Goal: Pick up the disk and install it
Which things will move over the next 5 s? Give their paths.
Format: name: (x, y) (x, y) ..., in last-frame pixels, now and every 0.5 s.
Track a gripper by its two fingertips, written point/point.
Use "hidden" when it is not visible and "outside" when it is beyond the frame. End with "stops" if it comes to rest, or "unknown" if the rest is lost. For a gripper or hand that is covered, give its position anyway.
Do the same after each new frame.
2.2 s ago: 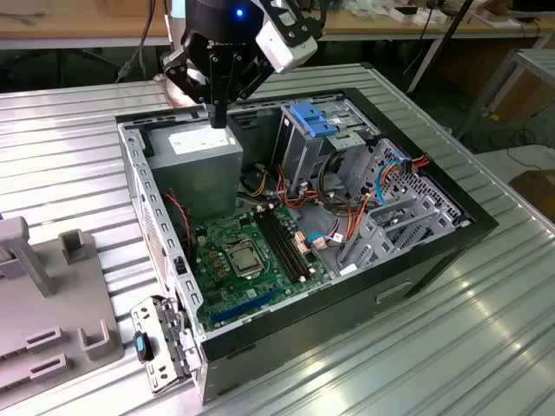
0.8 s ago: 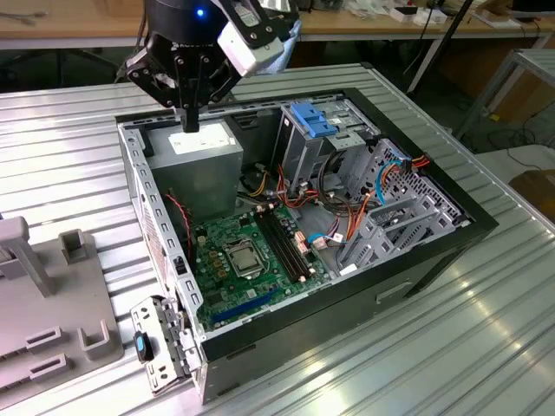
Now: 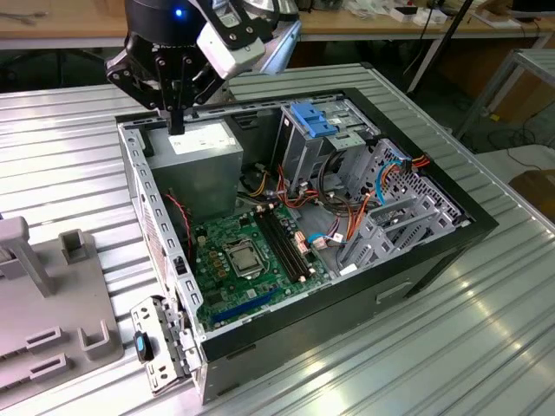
gripper: (180, 132)/(180, 132) (171, 133)/(170, 133) (157, 136)/(157, 136) (146, 138)/(145, 138) (132, 140)/(132, 140) (121, 142)/(120, 142) (110, 143)/(110, 144) (99, 145)/(98, 145) (86, 147)/(85, 148) (76, 149)/(75, 149) (57, 149)/(57, 150)

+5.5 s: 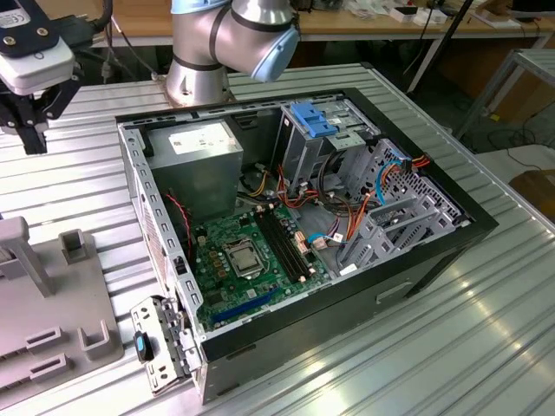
gripper: (43, 151)/(42, 151) (31, 153)/(30, 153) (19, 155)/(18, 155) (5, 157)/(5, 157) outside outside outside outside outside outside outside

